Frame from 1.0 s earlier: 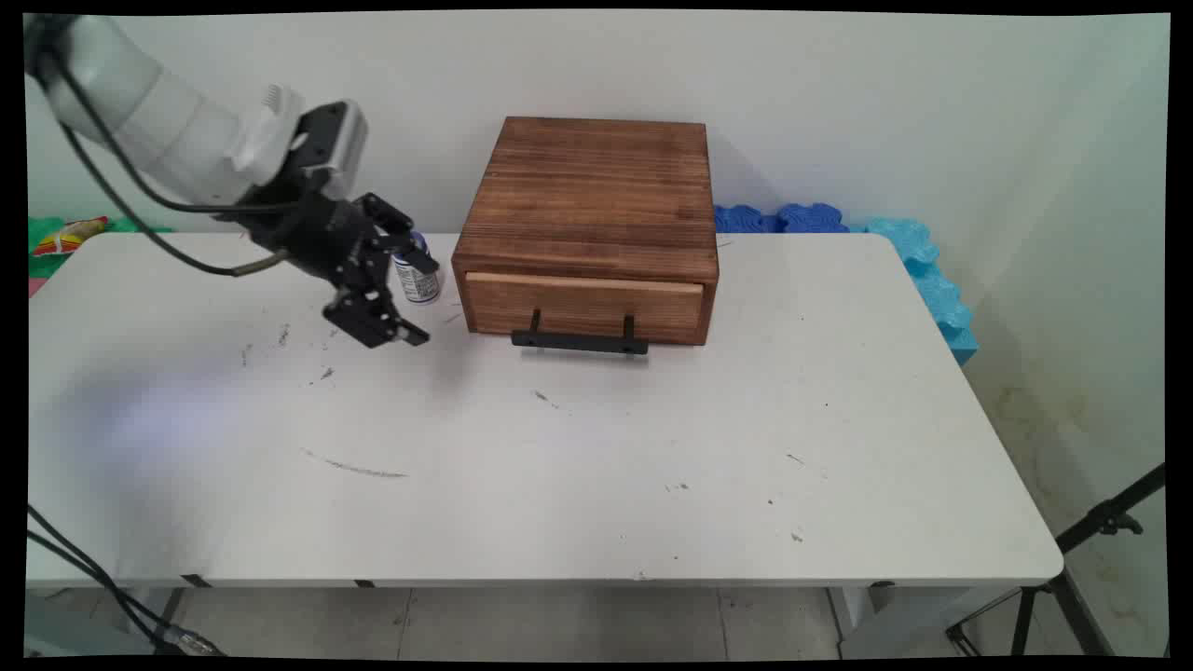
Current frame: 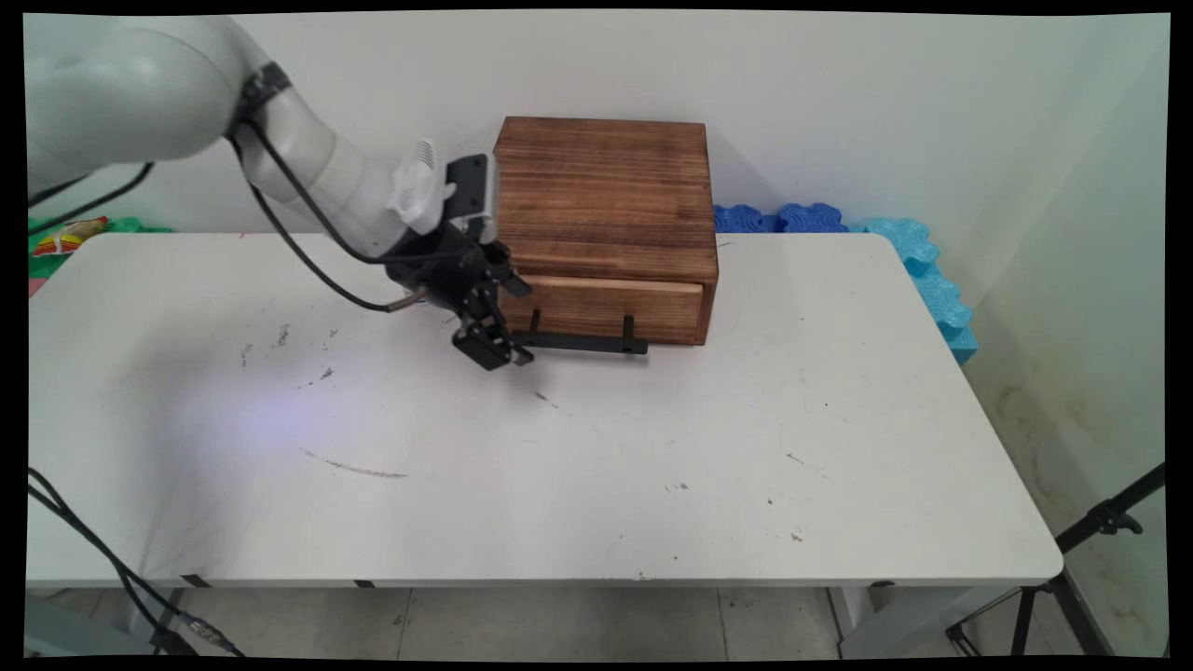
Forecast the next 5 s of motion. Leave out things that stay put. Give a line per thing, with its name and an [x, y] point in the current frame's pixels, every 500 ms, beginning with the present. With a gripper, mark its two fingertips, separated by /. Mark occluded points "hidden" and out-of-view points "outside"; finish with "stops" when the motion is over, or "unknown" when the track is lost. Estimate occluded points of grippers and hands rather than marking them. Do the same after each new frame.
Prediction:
wooden drawer with black handle: [591, 255] [591, 255] [591, 255] [591, 255] [591, 255] [591, 260] [590, 272] [588, 288] [587, 305] [585, 327] [583, 349]
blue rectangular packet: hidden hidden hidden hidden hidden hidden hidden hidden [604, 277] [603, 295] [602, 313]
orange snack packet: hidden hidden hidden hidden hidden hidden hidden hidden [579, 323] [574, 346] [570, 372]
black robot gripper: [528, 291]/[531, 358] [554, 301]/[560, 368] [570, 311]/[578, 376] [578, 321]/[584, 384] [578, 328]/[585, 391] [575, 336]/[583, 403] [572, 354]/[577, 423] [568, 377]/[571, 449] [564, 401]/[565, 476] [559, 430]/[558, 511] [553, 462]/[551, 548]

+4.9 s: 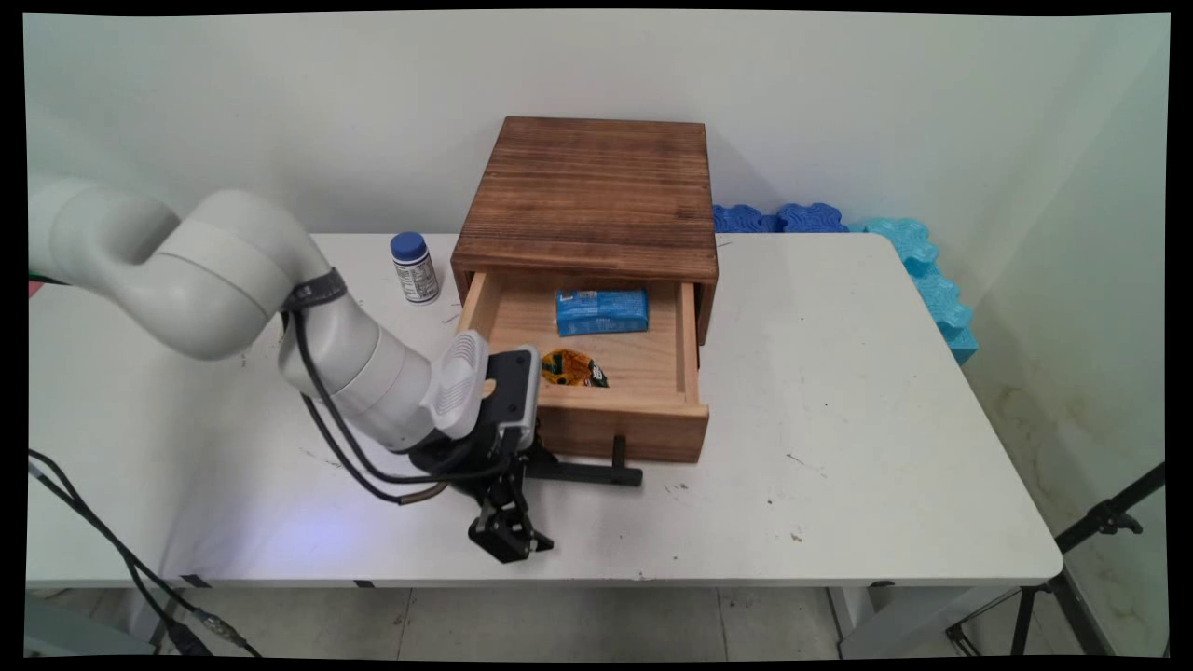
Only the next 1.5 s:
wooden drawer with black handle: [583, 347] [582, 365] [580, 382] [580, 393]
blue rectangular packet: [602, 311] [601, 327] [599, 341] [598, 351]
orange snack packet: [570, 369] [569, 389] [567, 408] [565, 419]
black robot gripper: [554, 458]/[552, 544] [549, 483]/[544, 572] [543, 506]/[534, 599] [539, 521]/[529, 616]

